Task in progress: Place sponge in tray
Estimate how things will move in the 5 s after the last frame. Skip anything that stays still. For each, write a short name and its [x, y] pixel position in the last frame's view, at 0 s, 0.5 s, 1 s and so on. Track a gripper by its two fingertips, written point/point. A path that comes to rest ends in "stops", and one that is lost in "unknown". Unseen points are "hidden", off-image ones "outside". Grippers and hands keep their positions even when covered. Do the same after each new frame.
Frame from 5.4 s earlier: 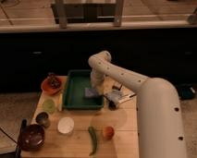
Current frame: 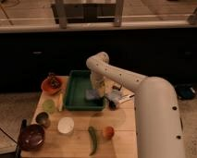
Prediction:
blue-grey sponge: [94, 94] [94, 95] [94, 95] [95, 95] [95, 95] [95, 95] [96, 95] [96, 96] [95, 96] [92, 95] [90, 94]
robot's right gripper: [98, 93]/[97, 92] [98, 93]/[97, 92] [98, 94]/[97, 93] [99, 94]/[98, 93] [99, 94]/[98, 93] [99, 94]/[98, 93] [99, 94]/[98, 93] [99, 94]/[98, 93] [98, 94]/[97, 93] [97, 95]/[93, 92] [100, 98]/[89, 88]

